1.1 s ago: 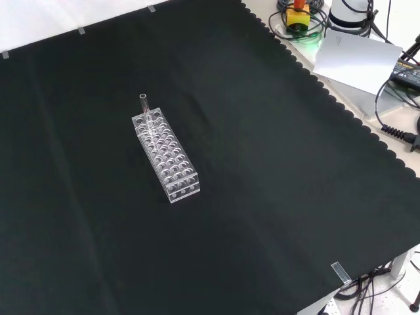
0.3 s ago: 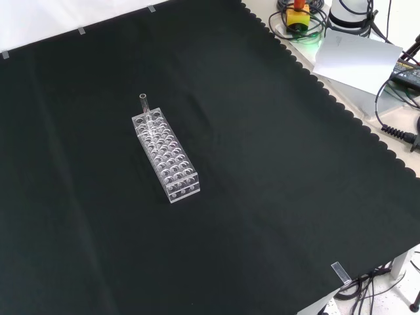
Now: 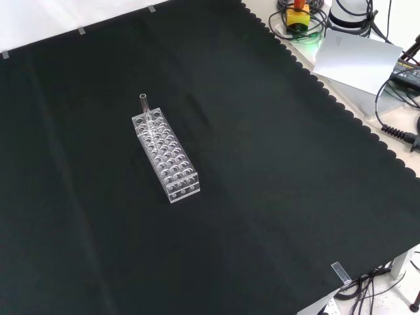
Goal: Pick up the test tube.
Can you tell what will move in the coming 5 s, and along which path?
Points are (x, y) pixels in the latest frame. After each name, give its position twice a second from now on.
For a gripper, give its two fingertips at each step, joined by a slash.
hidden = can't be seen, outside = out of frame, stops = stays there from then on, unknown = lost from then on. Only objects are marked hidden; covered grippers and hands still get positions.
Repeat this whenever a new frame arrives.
clear test tube: (148, 114) (148, 114) (148, 114) (148, 114) (148, 114) (148, 114) (148, 114) (148, 115) (148, 115) (147, 111) (145, 105)
robot gripper: outside outside (130, 19)/(178, 29) (119, 52)/(165, 58) (119, 82)/(160, 83) (122, 99)/(161, 98) (126, 106)/(160, 103) (131, 107)/(157, 104) (137, 108)/(154, 106) (140, 106)/(151, 104) (141, 102)/(149, 100)

